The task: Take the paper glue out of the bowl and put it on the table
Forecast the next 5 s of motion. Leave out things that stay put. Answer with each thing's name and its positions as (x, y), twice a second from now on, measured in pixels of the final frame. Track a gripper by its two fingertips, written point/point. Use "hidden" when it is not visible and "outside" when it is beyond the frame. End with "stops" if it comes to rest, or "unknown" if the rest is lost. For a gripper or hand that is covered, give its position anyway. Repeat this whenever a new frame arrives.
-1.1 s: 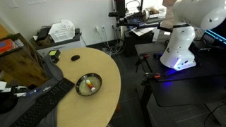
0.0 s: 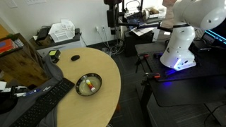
red and yellow glue stick: (90, 85) (90, 85) (90, 85) (90, 85) (90, 85) (90, 86) (89, 86) (90, 86) (91, 85) (89, 84) (95, 76)
gripper: (116, 26)/(113, 34) (103, 53)/(93, 63) (95, 71)/(82, 77) (95, 76)/(84, 82) (94, 82)/(85, 88) (94, 83)/(87, 88) (90, 85)/(88, 87) (91, 85)/(88, 87) (95, 85)/(89, 91) (93, 86)/(89, 88) (90, 78)/(86, 81)

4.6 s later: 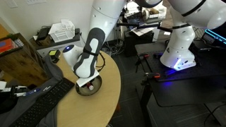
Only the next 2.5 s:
red and yellow glue stick: (89, 84) (96, 74) (103, 65) (106, 66) (107, 67) (108, 67)
gripper: (92, 85)/(88, 87) (92, 76)/(88, 78) (105, 66)/(103, 68) (108, 66)/(104, 68) (108, 62)/(100, 66) (109, 54)/(99, 57)

